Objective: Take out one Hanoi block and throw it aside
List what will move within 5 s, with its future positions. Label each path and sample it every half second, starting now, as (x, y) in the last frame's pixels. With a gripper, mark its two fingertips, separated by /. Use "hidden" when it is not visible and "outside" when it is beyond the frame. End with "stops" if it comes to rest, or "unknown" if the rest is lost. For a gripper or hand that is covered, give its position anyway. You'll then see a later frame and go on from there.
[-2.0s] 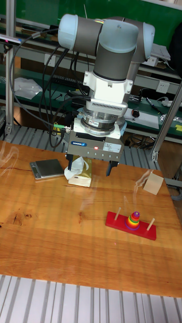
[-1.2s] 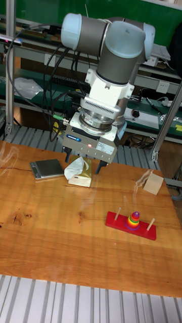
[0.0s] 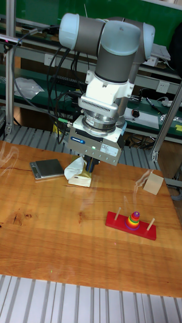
robot gripper: (87, 171)/(90, 173) (87, 172)/(96, 175) (87, 172)/(102, 177) (107, 175)/(124, 179) (132, 178)/(149, 182) (143, 180)/(160, 184) (144, 184)/(161, 189) (142, 190)/(158, 194) (140, 192)/(156, 196) (139, 192)/(154, 196) (138, 192)/(153, 196)

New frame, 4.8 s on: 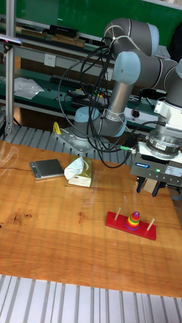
robot gripper: (138, 193)/(154, 197) (137, 191)/(153, 195) (137, 190)/(152, 193) (138, 189)/(153, 193) (138, 192)/(153, 195) (138, 197)/(152, 200) (138, 202)/(150, 204) (139, 206)/(147, 208) (137, 208)/(147, 210) (135, 209)/(149, 212) (134, 211)/(148, 214)

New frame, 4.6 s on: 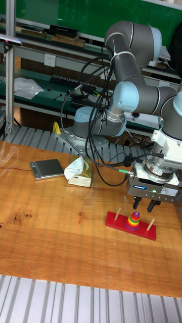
robot gripper: (135, 209)/(149, 212) (133, 212)/(148, 215) (132, 214)/(146, 217) (132, 215)/(146, 218) (133, 216)/(145, 219) (133, 217)/(144, 220) (133, 217)/(143, 219) (134, 217)/(143, 219) (134, 217)/(142, 219) (133, 217)/(141, 219) (133, 216)/(141, 218)

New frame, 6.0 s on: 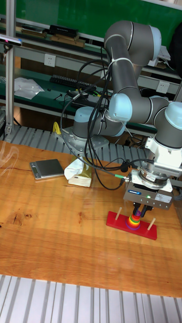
small purple Hanoi ring: (138, 213) (138, 211) (136, 208) (131, 204) (124, 201) (112, 199) (100, 196) (96, 199) (93, 204) (90, 208) (90, 212)
robot gripper: (134, 215)/(142, 217) (134, 213)/(142, 215) (132, 210)/(139, 212) (127, 206)/(135, 208) (120, 204)/(127, 205) (108, 201)/(116, 203) (96, 199)/(104, 200) (91, 202)/(99, 203) (89, 206)/(96, 207) (86, 210)/(94, 212) (86, 215)/(94, 216)

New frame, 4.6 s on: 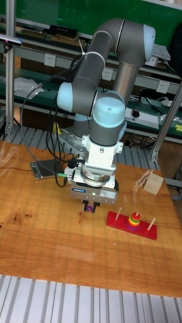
small purple Hanoi ring: (90, 209) (91, 213) (89, 212) (87, 211) (86, 211) (85, 211) (84, 211) (85, 215) (86, 220) (85, 222) (85, 223)
robot gripper: (85, 211)/(93, 213) (86, 216)/(94, 217) (85, 215)/(92, 216) (82, 214)/(90, 216) (82, 214)/(89, 215) (81, 213)/(88, 215) (80, 213)/(87, 215) (81, 218)/(88, 219) (81, 222)/(89, 224) (81, 224)/(88, 226) (80, 226)/(88, 228)

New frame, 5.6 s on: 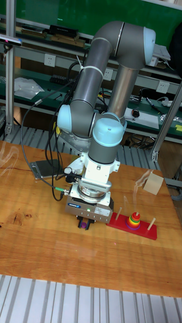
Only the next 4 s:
robot gripper: (79, 228)/(87, 230) (79, 228)/(87, 230) (79, 228)/(89, 230) (77, 229)/(92, 231) (78, 226)/(92, 227) (79, 222)/(93, 224) (79, 218)/(94, 220) (79, 214)/(93, 216) (78, 210)/(93, 213)

